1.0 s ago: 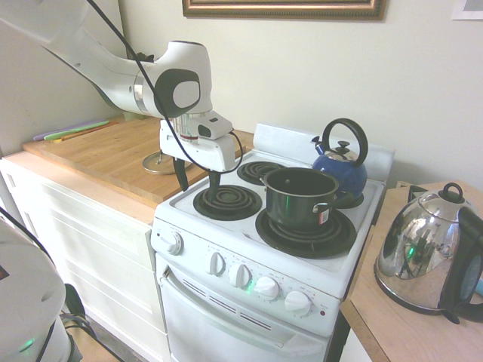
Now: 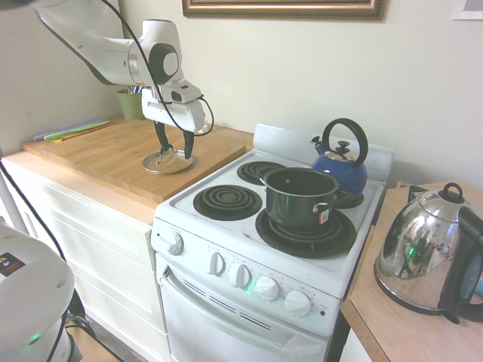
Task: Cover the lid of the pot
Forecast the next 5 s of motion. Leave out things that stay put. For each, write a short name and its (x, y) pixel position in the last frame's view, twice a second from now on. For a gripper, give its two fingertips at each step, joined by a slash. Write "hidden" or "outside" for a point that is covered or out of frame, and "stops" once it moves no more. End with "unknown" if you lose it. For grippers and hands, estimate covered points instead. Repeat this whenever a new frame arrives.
glass pot lid: (168, 161) (168, 161) (168, 161) (168, 161) (168, 161) (168, 161) (168, 161) (170, 160) (194, 132) (246, 139) (279, 153)
robot gripper: (166, 152)/(187, 158) (165, 151)/(186, 157) (164, 151)/(184, 155) (162, 152)/(181, 155) (158, 157)/(177, 159) (158, 156)/(173, 159) (160, 154)/(168, 158) (164, 153)/(169, 156) (188, 124)/(194, 127) (240, 130)/(247, 133) (274, 143)/(281, 146)

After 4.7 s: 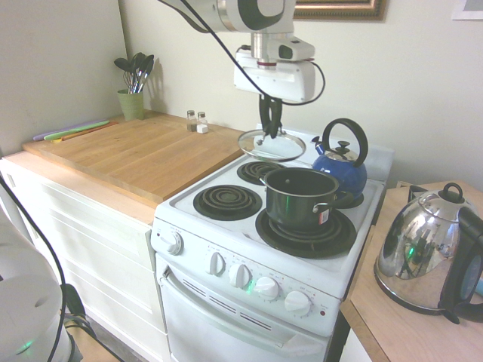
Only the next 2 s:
glass pot lid: (272, 145) (286, 160) (301, 174) (301, 179) (301, 179)
robot gripper: (266, 135)/(273, 138) (281, 149)/(288, 153) (296, 164)/(304, 168) (295, 170)/(303, 173) (294, 169)/(301, 173)

